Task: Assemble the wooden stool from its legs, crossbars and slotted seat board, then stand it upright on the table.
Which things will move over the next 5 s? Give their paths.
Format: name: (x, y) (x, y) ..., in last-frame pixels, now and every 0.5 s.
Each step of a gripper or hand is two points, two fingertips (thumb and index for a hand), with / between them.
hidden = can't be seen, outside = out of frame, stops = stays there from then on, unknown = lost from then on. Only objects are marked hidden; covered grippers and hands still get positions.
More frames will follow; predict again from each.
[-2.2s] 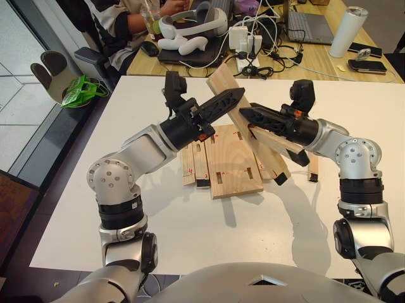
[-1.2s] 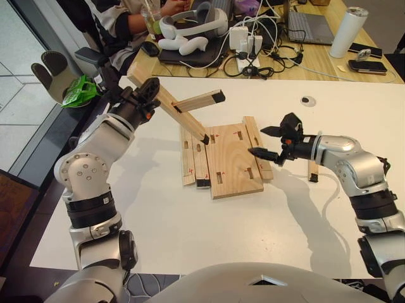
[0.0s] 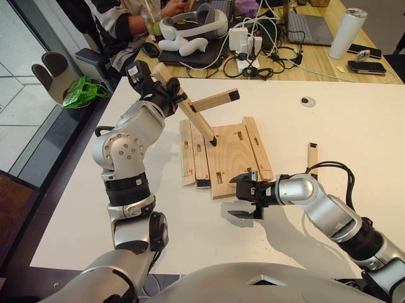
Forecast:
wooden leg marked 1: (184, 104) (181, 105) (180, 105) (185, 103) (194, 105) (201, 106) (200, 106) (199, 106) (199, 106) (198, 106) (197, 96)
wooden crossbar with black ends: (215, 100) (210, 97) (208, 97) (216, 102) (225, 108) (232, 114) (231, 114) (230, 114) (230, 114) (229, 113) (226, 102)
slotted wooden seat board: (232, 160) (232, 160) (232, 160) (229, 161) (228, 164) (227, 167) (227, 167) (227, 167) (227, 167) (225, 166) (225, 155)
left gripper: (176, 78)/(165, 80) (170, 79)/(159, 83) (168, 80)/(158, 84) (178, 79)/(166, 82) (192, 82)/(179, 83) (203, 84)/(190, 84) (202, 88)/(189, 88) (202, 77)/(188, 76) (203, 42)/(188, 40) (196, 22)/(171, 20) (152, 29)/(123, 30)
right gripper: (227, 211)/(229, 181) (227, 210)/(229, 180) (227, 210)/(229, 180) (229, 208)/(231, 178) (226, 202)/(230, 172) (225, 198)/(229, 168) (225, 198)/(229, 168) (225, 198)/(229, 168) (225, 198)/(229, 168) (224, 199)/(227, 169) (227, 188)/(229, 161)

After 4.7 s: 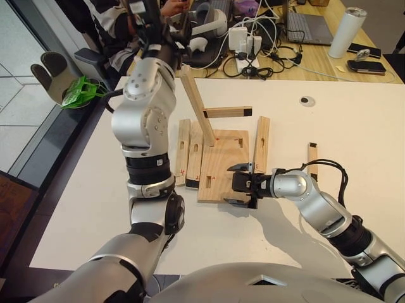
wooden leg marked 1: (197, 105) (197, 91) (197, 90) (197, 90) (197, 90) (199, 90) (209, 87) (215, 86) stops
wooden crossbar with black ends: (228, 112) (225, 95) (225, 94) (225, 94) (225, 94) (227, 94) (237, 96) (241, 97) stops
slotted wooden seat board: (225, 166) (225, 148) (225, 147) (225, 147) (225, 147) (226, 147) (227, 148) stops
wooden leg marked 4: (182, 153) (182, 153) (182, 153) (182, 153) (181, 153) (179, 152) (182, 151) (153, 122) (131, 24) (189, 26) (247, 28)
left gripper: (190, 11)/(158, 8) (127, 40)/(99, 44) (169, 121)/(148, 118) (186, 158)/(169, 151) (188, 164)/(173, 156) (181, 166)/(167, 160) (179, 169)/(168, 162) (153, 138)/(142, 134) (140, 40)/(118, 39) (185, 54)/(162, 43) (230, 67)/(206, 46)
right gripper: (223, 199)/(227, 170) (229, 181)/(231, 155) (226, 184)/(230, 156) (225, 183)/(229, 155) (224, 181)/(230, 153) (224, 181)/(230, 153) (225, 181)/(230, 153) (221, 162)/(234, 135) (234, 53)/(244, 54) (259, 29)/(270, 29) (283, 5)/(295, 5)

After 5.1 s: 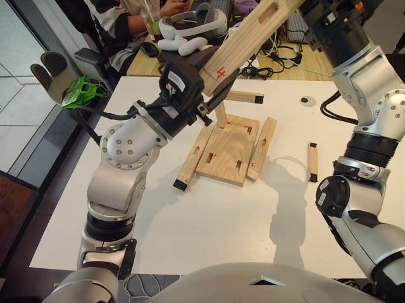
wooden leg marked 4: (258, 28) (265, 27) (289, 22) (345, 68) (319, 104) (296, 104) (303, 100) (298, 99) (289, 100) (284, 97) (273, 90)
left gripper: (239, 69)/(215, 47) (231, 78)/(207, 57) (216, 102)/(196, 84) (175, 151)/(162, 140) (172, 168)/(161, 156) (183, 173)/(171, 160) (201, 169)/(186, 154) (219, 153)/(204, 139) (235, 153)/(221, 139) (230, 148)/(216, 134) (228, 143)/(215, 130)
right gripper: (288, 0)/(301, 0) (302, 0)/(313, 0) (329, 0)/(340, 0) (377, 48)/(386, 44) (344, 81)/(348, 90) (320, 81)/(324, 90) (324, 77)/(328, 86) (319, 75)/(323, 84) (306, 75)/(312, 83) (298, 69)/(305, 77) (280, 61)/(292, 67)

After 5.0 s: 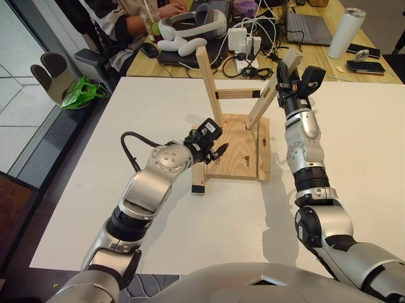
wooden leg marked 1: (210, 86) (210, 87) (211, 86) (219, 81) (223, 80) (223, 80) (224, 81) (225, 81) (226, 81) (224, 83) (219, 87)
wooden crossbar with black ends: (238, 94) (238, 93) (239, 91) (246, 88) (249, 88) (250, 88) (251, 88) (252, 88) (253, 88) (251, 89) (247, 92)
slotted wooden seat board: (233, 146) (235, 145) (237, 144) (239, 141) (241, 141) (241, 141) (244, 141) (246, 141) (246, 141) (245, 142) (245, 145)
wooden leg marked 4: (273, 90) (269, 90) (268, 90) (278, 92) (278, 90) (279, 90) (282, 90) (284, 89) (285, 89) (282, 89) (278, 89)
wooden leg marked 3: (264, 150) (265, 150) (267, 150) (267, 149) (268, 149) (268, 149) (271, 149) (275, 150) stops
left gripper: (228, 143)/(215, 130) (223, 135)/(208, 121) (219, 129)/(202, 114) (219, 128)/(202, 114) (215, 142)/(200, 127) (223, 155)/(211, 138) (231, 168)/(219, 150) (238, 181)/(227, 162) (236, 160)/(225, 145) (230, 168)/(222, 154) (241, 190)/(234, 171)
right gripper: (280, 61)/(292, 67) (273, 64)/(286, 68) (267, 71)/(281, 73) (266, 92)/(281, 92) (277, 62)/(302, 64) (244, 92)/(268, 87) (248, 104)/(269, 99) (252, 116)/(270, 110) (252, 94)/(273, 90) (272, 34)/(290, 33) (363, 0)/(379, 0)
hand on the left: (182, 6)/(185, 11) (161, 24)/(162, 31) (143, 41)/(142, 50) (135, 58)/(135, 66) stops

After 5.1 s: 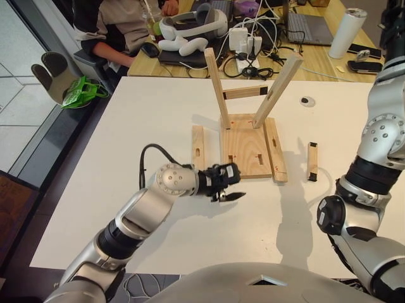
wooden leg marked 1: (218, 88) (214, 97) (206, 119) (207, 119) (210, 121) (211, 120) (209, 122) (202, 128) (197, 132) (193, 136) (189, 139)
wooden crossbar with black ends: (246, 92) (243, 100) (237, 121) (238, 120) (240, 119) (240, 116) (238, 117) (232, 121) (227, 124) (222, 126) (218, 128)
slotted wooden seat board: (245, 146) (244, 155) (242, 177) (244, 176) (251, 173) (252, 170) (251, 171) (250, 173) (247, 175) (244, 177) (240, 179)
wooden leg marked 4: (278, 90) (277, 97) (274, 116) (275, 114) (275, 111) (271, 105) (269, 105) (259, 105) (251, 107) (245, 108) (239, 110)
left gripper: (246, 193)/(238, 173) (240, 155)/(233, 138) (232, 196)/(226, 179) (263, 191)/(254, 177) (280, 187)/(276, 173) (283, 182)/(278, 169) (282, 183)/(278, 170) (282, 184)/(277, 170) (286, 168)/(277, 152) (291, 147)/(278, 128) (296, 127)/(279, 105)
right gripper: (389, 0)/(404, 0) (324, 84)/(349, 85) (294, 115)/(312, 109) (311, 75)/(331, 68) (289, 84)/(307, 77) (289, 73)/(301, 68) (281, 72)/(294, 66) (264, 70)/(279, 65) (268, 54)/(285, 51) (277, 35)/(298, 34) (287, 16)/(310, 17)

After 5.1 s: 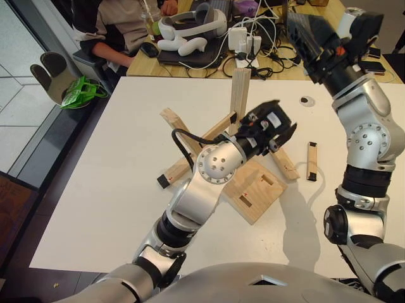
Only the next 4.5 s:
wooden leg marked 1: (188, 140) (188, 140) (187, 140) (185, 141) (185, 142) (187, 147) (189, 151) stops
wooden crossbar with black ends: (217, 129) (217, 129) (216, 129) (213, 131) (213, 132) (215, 136) (217, 140) (218, 142) stops
slotted wooden seat board: (240, 179) (240, 179) (239, 179) (238, 178) (239, 178) (239, 182) (239, 186) (240, 188) stops
wooden leg marked 4: (238, 110) (238, 110) (237, 110) (233, 109) (233, 109) (235, 112) (238, 116) (239, 118) stops
left gripper: (297, 123)/(279, 100) (192, 77)/(167, 71) (110, 41)/(79, 48) (118, 45)/(88, 51) (123, 48)/(93, 55) (125, 50)/(95, 56) (127, 51)/(97, 57) (127, 53)/(97, 59) (127, 55)/(98, 61) (127, 57)/(99, 63)
right gripper: (289, 13)/(313, 14) (245, 75)/(263, 70) (208, 112)/(224, 102) (206, 87)/(224, 81) (213, 110)/(226, 105) (211, 89)/(223, 82) (209, 69)/(221, 59) (219, 74)/(231, 66) (232, 86)/(244, 79) (242, 95)/(255, 90)

